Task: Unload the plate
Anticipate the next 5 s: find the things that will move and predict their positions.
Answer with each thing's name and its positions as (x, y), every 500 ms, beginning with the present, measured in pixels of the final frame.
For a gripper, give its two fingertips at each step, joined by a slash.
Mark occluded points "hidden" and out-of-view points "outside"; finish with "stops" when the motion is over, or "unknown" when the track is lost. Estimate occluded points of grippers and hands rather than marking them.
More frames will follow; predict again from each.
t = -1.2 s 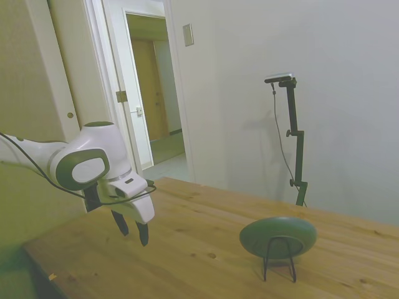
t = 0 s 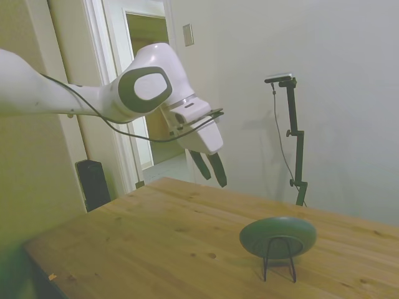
green plate: (278, 238) (278, 238) (278, 238) (278, 238) (278, 238) (270, 230) (250, 209) (230, 189) (200, 182) (189, 202) (189, 217)
black wire plate stand: (277, 256) (277, 256) (277, 256) (277, 256) (277, 256) (275, 255) (272, 254) (269, 253) stops
gripper: (223, 184)/(209, 178) (269, 200)/(255, 193) (283, 218)/(268, 210) (283, 226)/(268, 218) (283, 230)/(270, 223) (280, 229)/(274, 225) (277, 227)/(277, 227) (261, 195)/(261, 195) (207, 180)/(207, 180) (198, 207)/(198, 207) (200, 228)/(200, 228)

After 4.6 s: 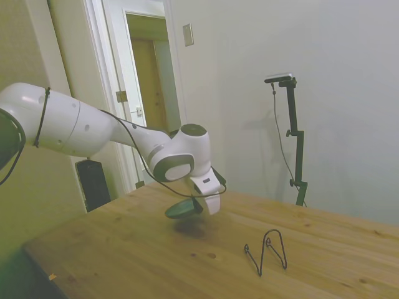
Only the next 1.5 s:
green plate: (188, 207) (189, 220) stops
gripper: (199, 213)/(199, 213) (200, 228)/(200, 228) (201, 231)/(199, 228) (188, 198)/(181, 191)

